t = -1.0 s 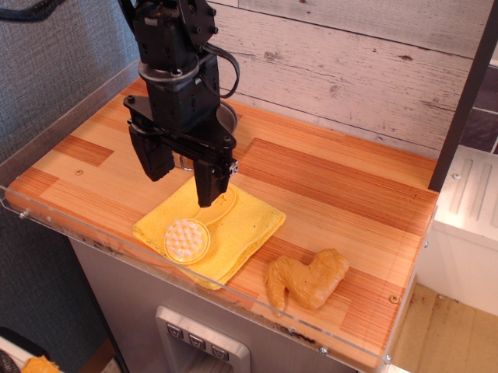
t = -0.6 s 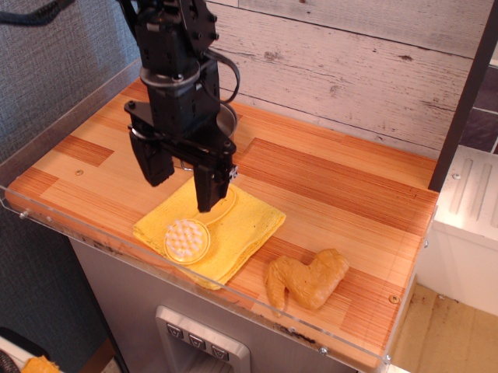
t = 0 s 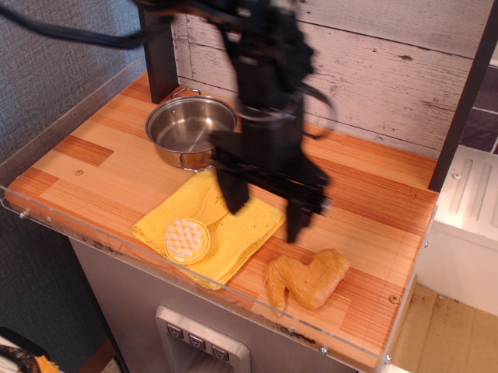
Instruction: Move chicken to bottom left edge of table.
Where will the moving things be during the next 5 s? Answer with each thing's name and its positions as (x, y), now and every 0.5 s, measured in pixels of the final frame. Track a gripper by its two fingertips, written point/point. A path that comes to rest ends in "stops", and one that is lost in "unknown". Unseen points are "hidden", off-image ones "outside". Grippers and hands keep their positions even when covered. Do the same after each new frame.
orange toy chicken wing: (307, 279) (307, 279) (313, 285) (311, 286) (300, 281) (229, 226) (159, 171) (114, 157) (86, 155) (85, 160) (84, 165)
black robot gripper: (237, 211)/(293, 240) (300, 246)/(356, 280) (313, 259)/(363, 299) (323, 267)/(354, 295) (313, 262)/(342, 288) (240, 207)/(270, 227) (168, 152)/(199, 165) (123, 140)/(154, 152) (93, 138)/(124, 150) (86, 139)/(124, 153) (79, 139)/(125, 155)

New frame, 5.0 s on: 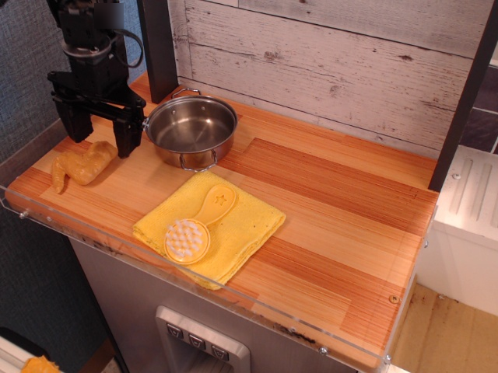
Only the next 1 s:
black robot gripper: (79, 139)/(125, 155) (97, 140)/(145, 158) (121, 150)/(169, 169)

